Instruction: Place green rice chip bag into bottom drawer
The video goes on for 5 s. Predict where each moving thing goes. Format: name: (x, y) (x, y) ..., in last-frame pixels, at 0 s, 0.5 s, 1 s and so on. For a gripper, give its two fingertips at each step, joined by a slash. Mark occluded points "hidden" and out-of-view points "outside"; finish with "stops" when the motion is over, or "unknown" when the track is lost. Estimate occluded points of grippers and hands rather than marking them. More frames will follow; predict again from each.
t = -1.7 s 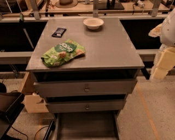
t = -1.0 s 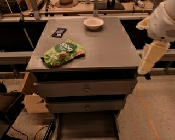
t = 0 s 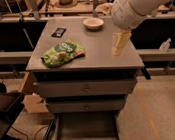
green rice chip bag: (63, 53) (63, 53) (63, 53) (63, 53) (63, 53) (63, 54) (63, 54) (62, 54) (60, 53) (60, 52) (69, 59)
robot gripper: (96, 10)/(115, 57) (94, 9)/(114, 56) (78, 13)/(100, 56) (60, 20)/(83, 56) (51, 28)/(76, 57) (53, 37)/(72, 59) (54, 45)/(69, 62) (56, 48)/(66, 61) (59, 52)/(62, 57) (59, 51)/(63, 56) (68, 58)/(71, 64)

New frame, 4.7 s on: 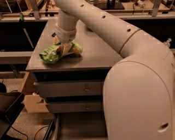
green rice chip bag: (60, 51) (74, 63) (87, 75) (98, 90) (104, 110) (107, 124) (105, 131) (101, 138) (97, 139) (94, 139) (92, 138)
robot gripper: (59, 51)/(63, 56) (72, 62)/(76, 68) (85, 73)/(89, 81) (96, 87)/(100, 95) (103, 107)/(108, 115) (106, 121)/(112, 129) (103, 128)/(109, 135) (99, 135)/(104, 139) (96, 138)/(99, 139) (94, 139)/(96, 139) (92, 139)/(95, 139)

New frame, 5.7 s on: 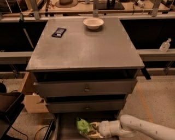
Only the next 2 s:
green rice chip bag: (86, 130) (85, 128) (84, 127) stops
robot gripper: (86, 128)/(87, 136) (85, 127)/(84, 133) (84, 126)/(83, 132) stops

